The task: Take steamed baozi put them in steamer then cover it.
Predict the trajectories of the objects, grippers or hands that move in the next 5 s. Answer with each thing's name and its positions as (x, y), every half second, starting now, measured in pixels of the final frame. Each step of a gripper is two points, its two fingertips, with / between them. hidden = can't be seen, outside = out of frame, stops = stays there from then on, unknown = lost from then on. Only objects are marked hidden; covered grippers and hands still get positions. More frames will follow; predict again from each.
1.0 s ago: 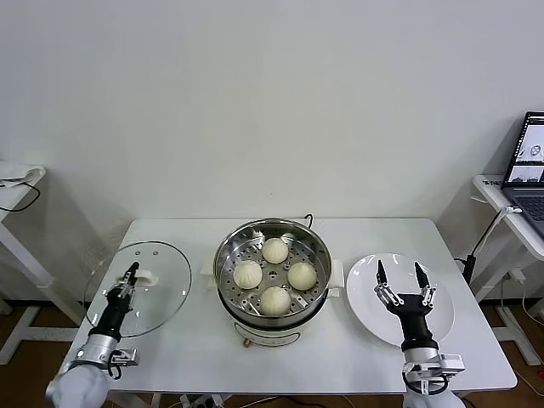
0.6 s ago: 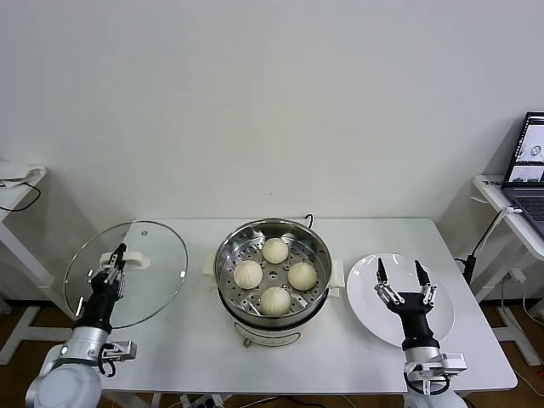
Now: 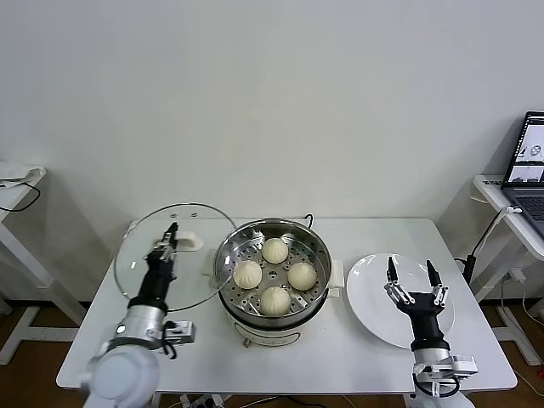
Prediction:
glass lid with white handle: (177, 257) (233, 256) (267, 258) (273, 263) (273, 264) stops
robot's left gripper: (169, 223)/(171, 226) (227, 220)/(228, 224) (264, 221)/(264, 225) (273, 226)/(273, 230) (275, 228)/(275, 232) (273, 230)/(273, 234) (274, 233)/(274, 236) (275, 233)/(274, 238) (273, 230)/(273, 249) (259, 233)/(264, 258) (180, 223)/(216, 244)

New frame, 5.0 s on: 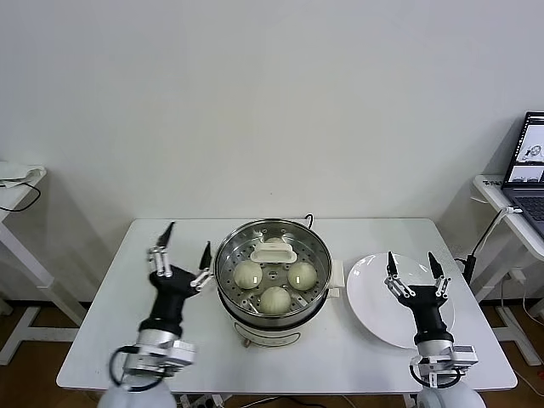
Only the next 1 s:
robot's left gripper: (180, 223)/(216, 244) (141, 242)/(185, 253) (134, 251)/(178, 260)

